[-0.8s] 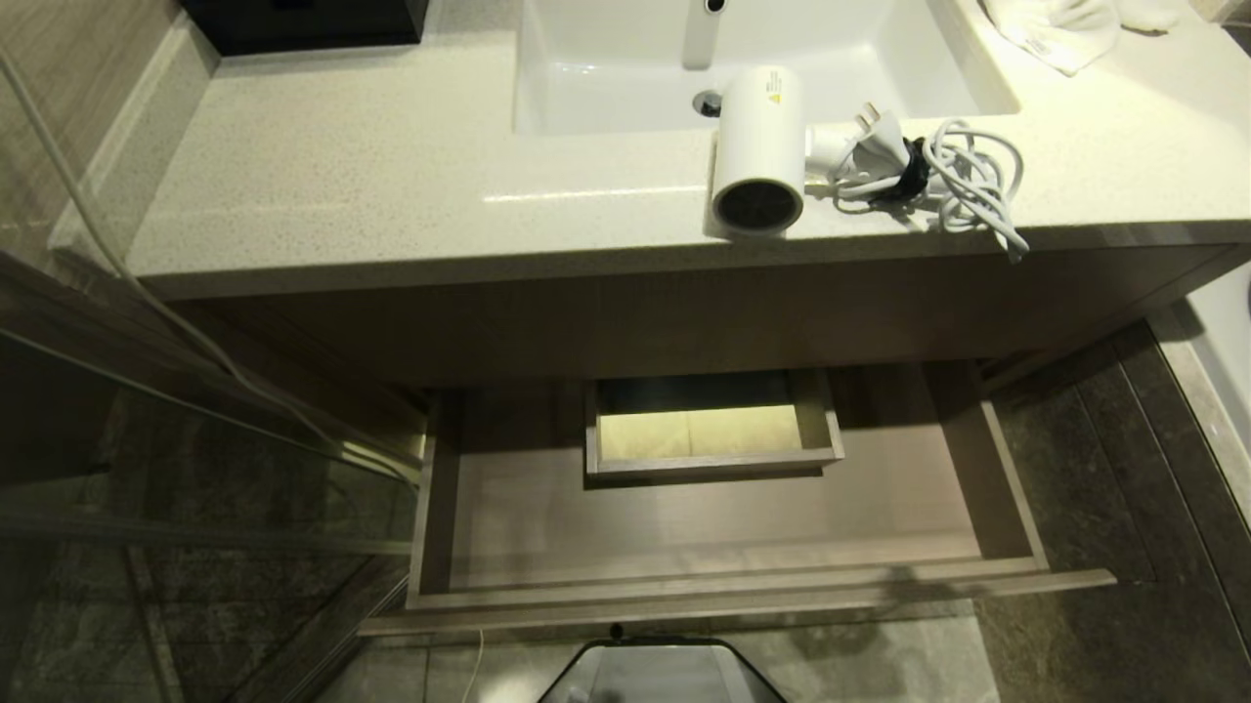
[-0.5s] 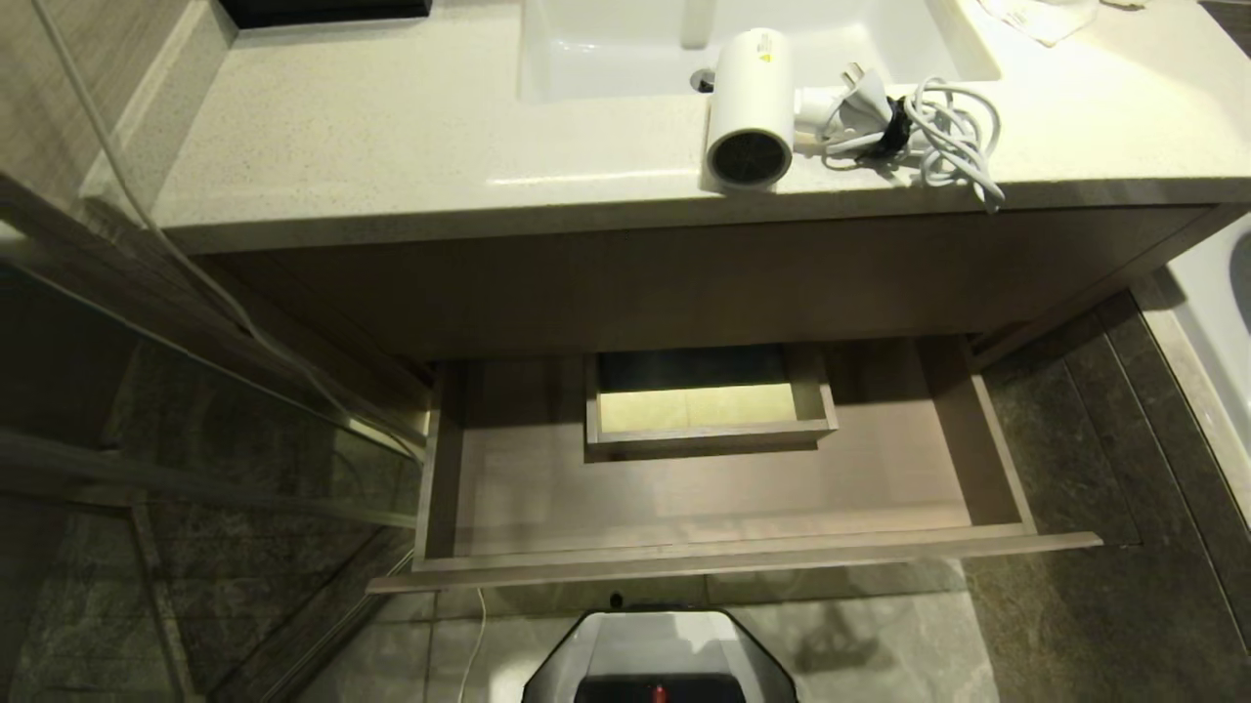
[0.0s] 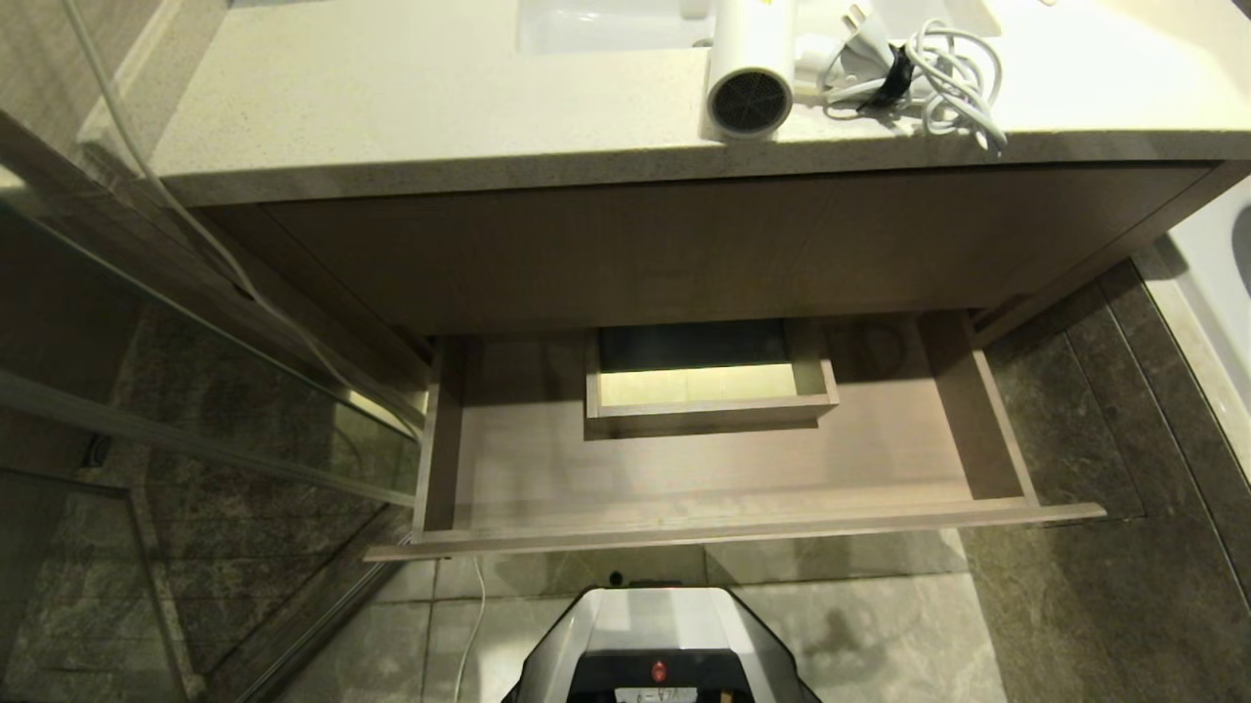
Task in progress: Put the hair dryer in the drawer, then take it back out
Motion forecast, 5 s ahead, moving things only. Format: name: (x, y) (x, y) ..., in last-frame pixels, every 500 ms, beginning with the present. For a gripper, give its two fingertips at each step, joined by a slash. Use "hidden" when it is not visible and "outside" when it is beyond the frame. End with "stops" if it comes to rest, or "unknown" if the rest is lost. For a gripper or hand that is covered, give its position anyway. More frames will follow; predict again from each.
wooden vanity drawer: (719, 439) (727, 427) (733, 415) (741, 426) (749, 446) (758, 465) (758, 467) (758, 467) (756, 458) (754, 448) (752, 420)
robot's right gripper: outside outside outside outside outside outside outside outside outside (1225, 608)/(1227, 607) (1167, 542)/(1169, 541)

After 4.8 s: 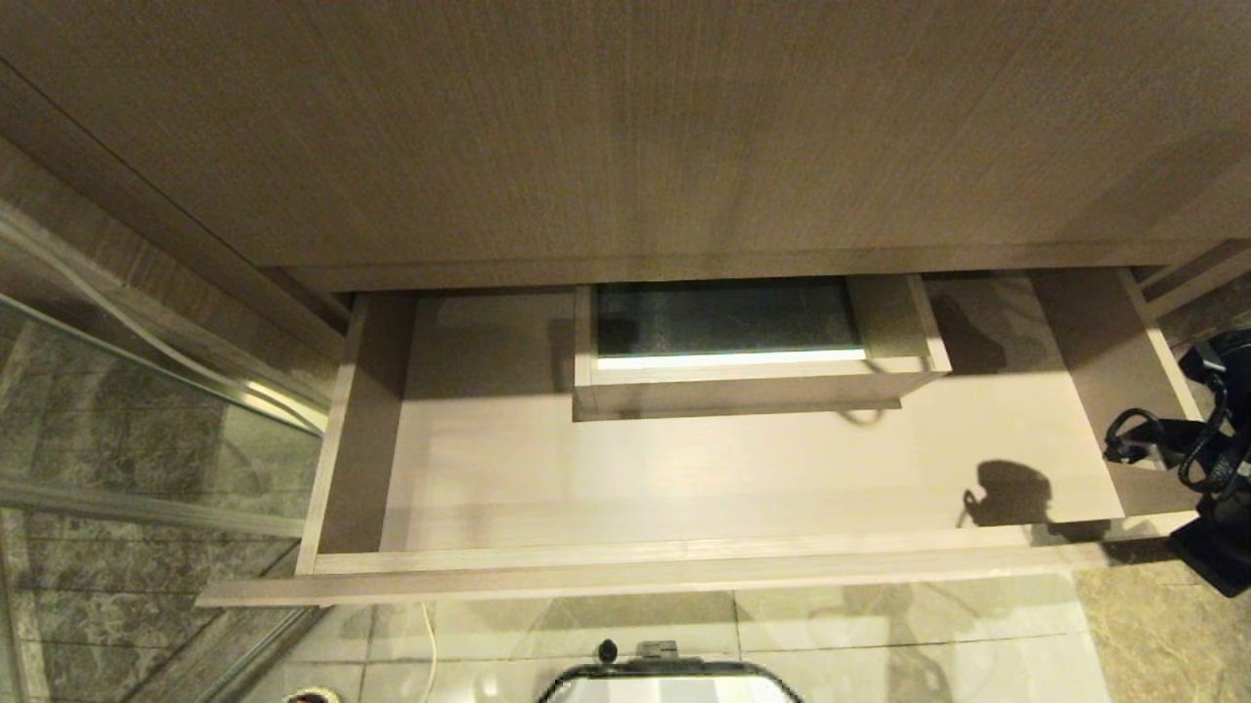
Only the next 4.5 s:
wooden vanity drawer: (753, 441) (751, 388) (749, 336) (749, 314) stops
robot's right gripper: (1197, 569)/(1199, 567) (1108, 468)/(1110, 467) (1086, 336)/(1088, 335) (1118, 362)/(1121, 361) (1149, 451)/(1151, 449) (1206, 653)/(1208, 650) outside outside stops

